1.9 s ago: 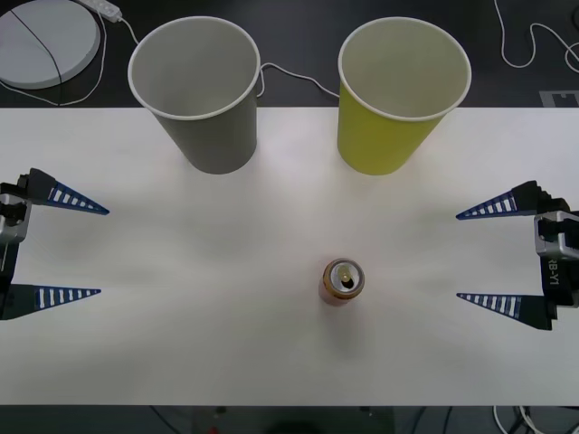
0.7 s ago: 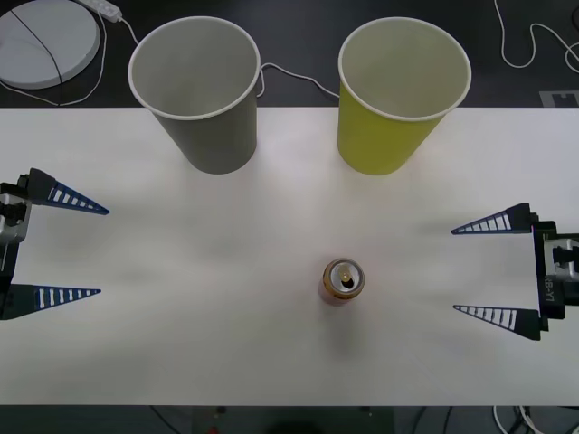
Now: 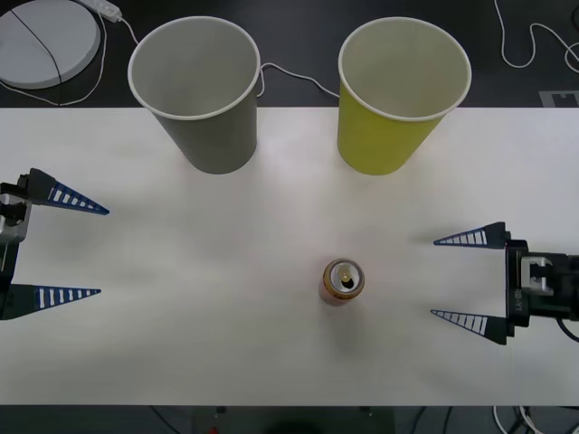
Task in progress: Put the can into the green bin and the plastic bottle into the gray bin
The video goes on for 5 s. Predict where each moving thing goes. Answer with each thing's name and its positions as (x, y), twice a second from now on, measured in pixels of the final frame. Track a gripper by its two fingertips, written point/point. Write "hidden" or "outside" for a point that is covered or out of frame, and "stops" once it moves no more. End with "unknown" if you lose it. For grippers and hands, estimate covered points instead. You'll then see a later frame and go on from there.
red and gold soda can: (341, 282) (341, 282) (341, 282) (341, 282) (340, 283) (338, 284) (347, 277) (371, 269) (409, 257) (465, 230) (521, 198)
robot's right gripper: (431, 311)/(433, 248) (400, 317)/(406, 256) (361, 313)/(372, 255) (329, 317)/(341, 259) (323, 317)/(335, 259) (320, 295)/(324, 277) (331, 287)/(333, 273) (358, 280)/(360, 266) (392, 263)/(395, 249) (447, 238)/(452, 226) (501, 204)/(506, 192)

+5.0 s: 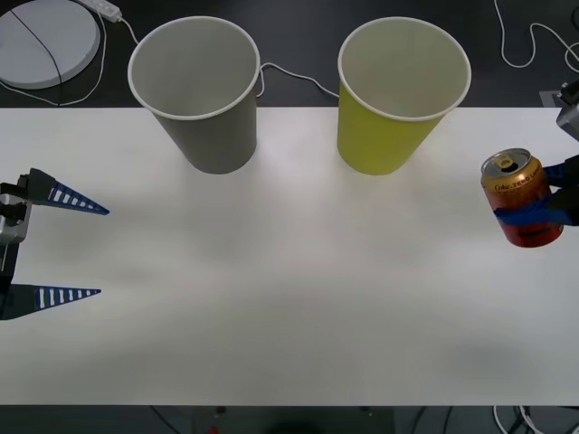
red and gold soda can: (521, 198) (507, 122) (480, 64) (436, 47) (406, 90) (385, 115) (382, 106) stops
robot's right gripper: (501, 204)/(506, 192) (507, 126)/(512, 114) (452, 72)/(459, 60) (417, 47)/(425, 36) (401, 46)/(417, 22) (402, 58)/(431, 7) (445, 81)/(464, 23) (486, 144)/(483, 74) (511, 197)/(500, 122) (521, 244)/(508, 168) (511, 280)/(503, 203)

